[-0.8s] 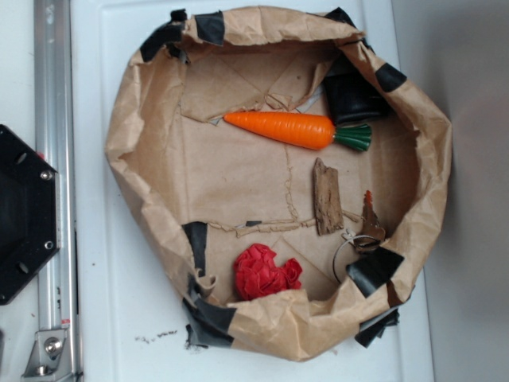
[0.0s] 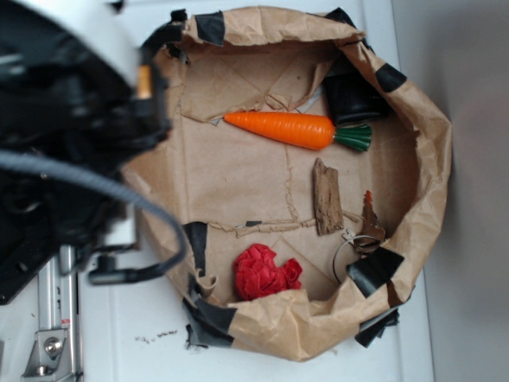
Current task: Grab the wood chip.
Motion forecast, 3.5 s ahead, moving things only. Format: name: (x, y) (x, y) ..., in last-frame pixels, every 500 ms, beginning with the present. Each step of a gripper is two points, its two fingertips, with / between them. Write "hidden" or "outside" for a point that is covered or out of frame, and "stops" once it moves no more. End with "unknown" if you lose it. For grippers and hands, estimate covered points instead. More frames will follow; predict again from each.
orange toy carrot: (296, 131) hidden hidden hidden hidden (291, 154) (293, 154) (297, 162)
black robot gripper: outside outside (290, 155)/(362, 155) (294, 165)/(364, 163) (298, 184)/(364, 180) (299, 205)/(355, 207) (314, 205)/(338, 207) (312, 199)/(336, 201)

